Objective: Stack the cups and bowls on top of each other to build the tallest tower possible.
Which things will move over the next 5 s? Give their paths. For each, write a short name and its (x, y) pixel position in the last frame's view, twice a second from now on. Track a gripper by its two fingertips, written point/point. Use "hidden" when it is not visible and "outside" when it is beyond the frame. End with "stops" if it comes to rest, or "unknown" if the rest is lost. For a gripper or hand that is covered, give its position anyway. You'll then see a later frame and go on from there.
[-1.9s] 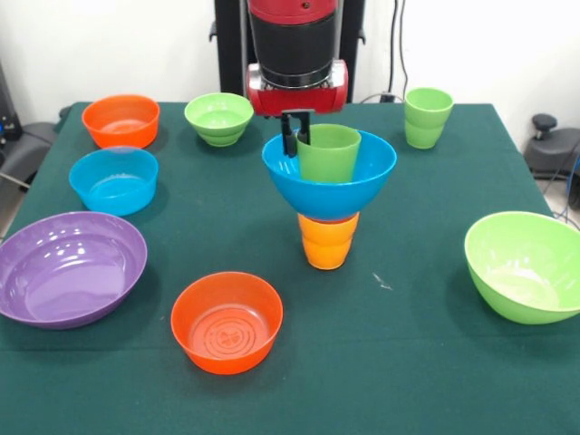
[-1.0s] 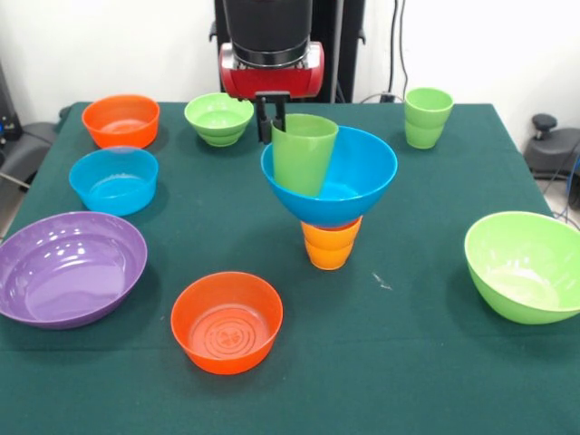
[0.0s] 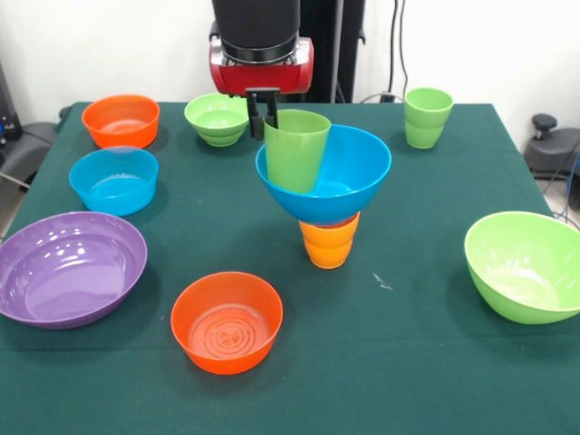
smooth green cup: (295, 151) (293, 151) (295, 146) (310, 126) (309, 115) (274, 120) (264, 121) (258, 116) (202, 100) (137, 82) (100, 73)
large blue bowl: (324, 173) (319, 171) (321, 172) (326, 174) (328, 175) (319, 171) (308, 165) (213, 205) (206, 213) (201, 217) (201, 217)
orange cup: (329, 234) (328, 232) (328, 233) (328, 235) (328, 236) (326, 232) (324, 225) (296, 220) (286, 208) (280, 200) (279, 199)
gripper: (268, 139)/(268, 139) (265, 140)/(265, 140) (266, 136)/(266, 136) (286, 110)/(286, 110) (285, 101)/(285, 101) (251, 104)/(251, 104) (236, 106)/(236, 106) (243, 105)/(243, 105) (233, 98)/(233, 98) (116, 64)/(116, 64) (74, 55)/(74, 55)

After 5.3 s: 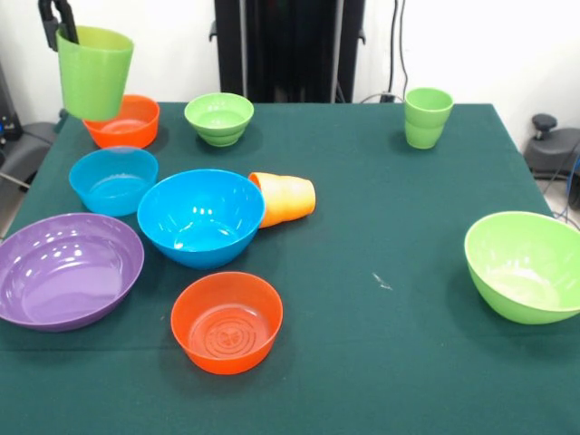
smooth green cup: (93, 72) (89, 68) (103, 72) (136, 78) (159, 94) (178, 112) (181, 131) (207, 141) (210, 145) (199, 142) (194, 140)
large blue bowl: (201, 217) (201, 217) (201, 217) (201, 217) (201, 217) (201, 217) (201, 217) (199, 213) (198, 205) (199, 205) (203, 208)
gripper: (69, 52)/(69, 52) (62, 47)/(62, 47) (72, 52)/(72, 52) (110, 61)/(110, 61) (147, 77)/(147, 77) (152, 97)/(152, 97) (156, 118)/(156, 118) (184, 131)/(184, 131) (188, 134)/(188, 134) (177, 131)/(177, 131) (170, 129)/(170, 129)

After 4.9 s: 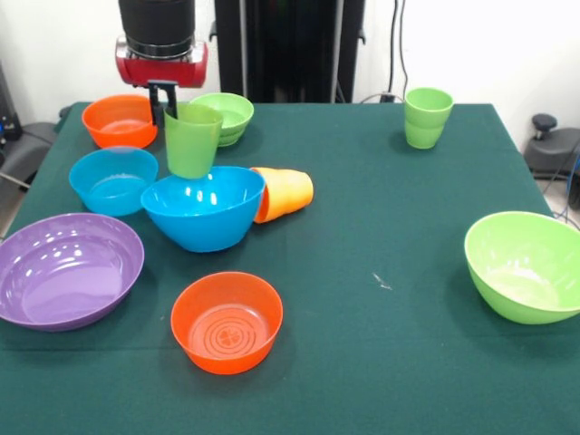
smooth green cup: (192, 139) (202, 144) (204, 151) (201, 154) (204, 163) (211, 177) (217, 180) (216, 181) (215, 185) (217, 193) (215, 199)
orange cup: (278, 193) (279, 197) (278, 198) (276, 194) (274, 191) (272, 187) (270, 183) (269, 179) stops
gripper: (170, 128)/(170, 128) (180, 136)/(180, 136) (182, 141)/(182, 141) (177, 144)/(177, 144) (180, 152)/(180, 152) (190, 169)/(190, 169) (193, 171)/(193, 171) (193, 171)/(193, 171) (190, 175)/(190, 175) (192, 183)/(192, 183) (189, 188)/(189, 188)

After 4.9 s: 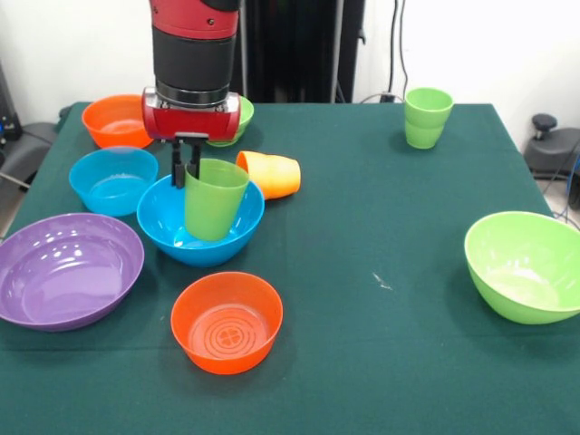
smooth green cup: (215, 198) (215, 199) (218, 202) (219, 205) (219, 204) (222, 203) (231, 203) (243, 203) (253, 203) (266, 202) (265, 201)
large blue bowl: (200, 217) (200, 217) (200, 217) (200, 217) (200, 217) (200, 217) (208, 215) (217, 213) (224, 213) (237, 213) (240, 213)
gripper: (189, 188)/(189, 188) (189, 188)/(189, 188) (195, 195)/(195, 195) (193, 197)/(193, 197) (194, 195)/(194, 195) (198, 194)/(198, 194) (210, 193)/(210, 193) (243, 192)/(218, 193) (262, 192)/(232, 193) (275, 187)/(246, 189) (270, 178)/(240, 179)

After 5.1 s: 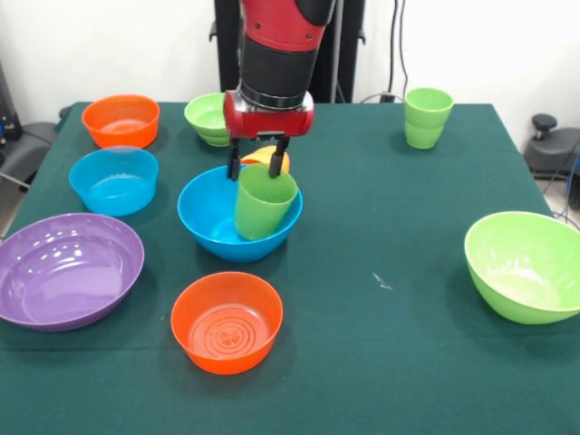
smooth green cup: (264, 201) (251, 202) stops
gripper: (271, 178)/(241, 179) (210, 169)/(178, 168) (163, 161)/(130, 157) (174, 165)/(141, 163) (160, 157)/(126, 154) (118, 132)/(81, 126) (97, 116)/(59, 110) (109, 116)/(71, 111) (134, 113)/(95, 111) (142, 115)/(104, 114) (136, 116)/(97, 114)

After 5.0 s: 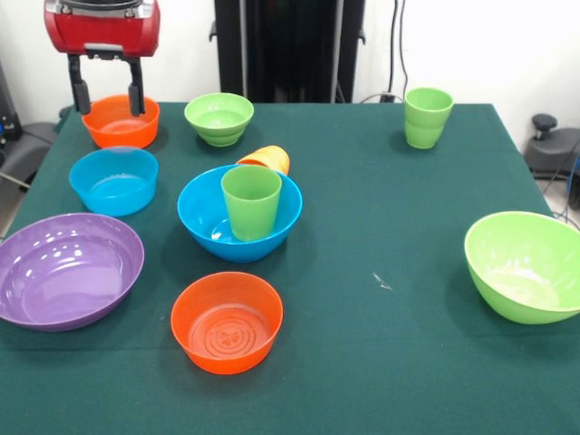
gripper: (136, 116)/(97, 114) (132, 117)/(93, 116) (133, 119)/(94, 118) (133, 120)/(94, 119) (132, 121)/(93, 120) (133, 137)/(92, 136) (165, 163)/(126, 164) (188, 182)/(151, 184) (198, 205)/(163, 208) (201, 220)/(167, 222) (203, 234)/(169, 236)

